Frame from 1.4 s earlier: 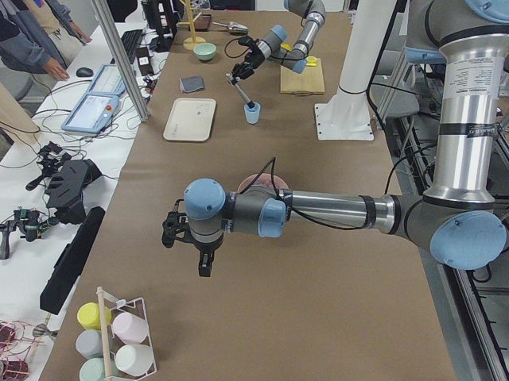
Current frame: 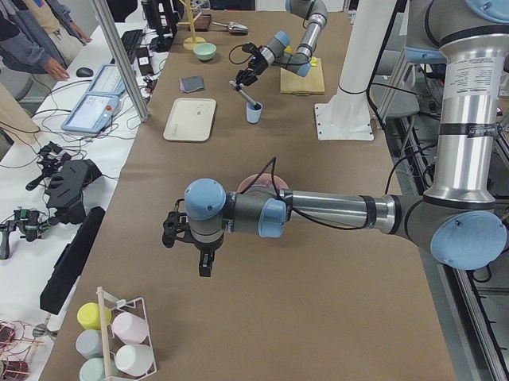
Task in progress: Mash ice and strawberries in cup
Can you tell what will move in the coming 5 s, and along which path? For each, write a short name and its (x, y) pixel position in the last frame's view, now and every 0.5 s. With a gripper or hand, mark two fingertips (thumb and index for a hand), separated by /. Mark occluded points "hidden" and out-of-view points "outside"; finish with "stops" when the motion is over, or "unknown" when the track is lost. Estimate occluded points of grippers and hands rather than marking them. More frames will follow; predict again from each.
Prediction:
metal muddler with black tip: (244, 94) (242, 83) (240, 72) (238, 61) (240, 59) (242, 59) (244, 59) (245, 61) stops
hand on the left: (65, 71)/(69, 78) (65, 71)/(69, 78) (65, 71)/(69, 78) (65, 71)/(69, 78) (69, 68)/(74, 74) (74, 65)/(80, 70) (78, 61)/(85, 65) (82, 62)/(89, 67) stops
robot's right gripper: (235, 91)/(232, 90) (229, 87)/(226, 86) (222, 70)/(220, 69) (225, 61)/(224, 60) (230, 63)/(231, 61) (232, 64)/(233, 62) (235, 62)/(236, 60) (232, 60)/(234, 55) (224, 38)/(226, 33) (223, 14)/(225, 8) (229, 0)/outside

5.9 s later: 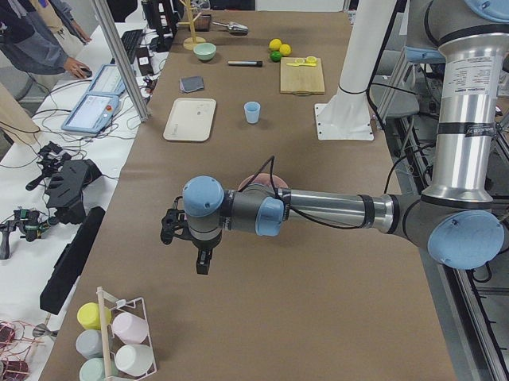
hand on the left: (83, 64)/(91, 71) (83, 64)/(91, 71) (83, 64)/(91, 71) (79, 62)/(85, 69) (71, 66)/(75, 72) (66, 69)/(69, 76) (57, 65)/(60, 72) (43, 59)/(46, 66) (31, 54)/(33, 60) outside outside
hand on the right: (83, 37)/(91, 41) (83, 37)/(91, 41) (83, 37)/(91, 41) (82, 37)/(91, 41) (80, 37)/(88, 42) (74, 34)/(81, 40) (71, 32)/(77, 38) (72, 32)/(77, 38) (71, 34)/(75, 40) (45, 51)/(49, 57) (29, 62)/(33, 67)

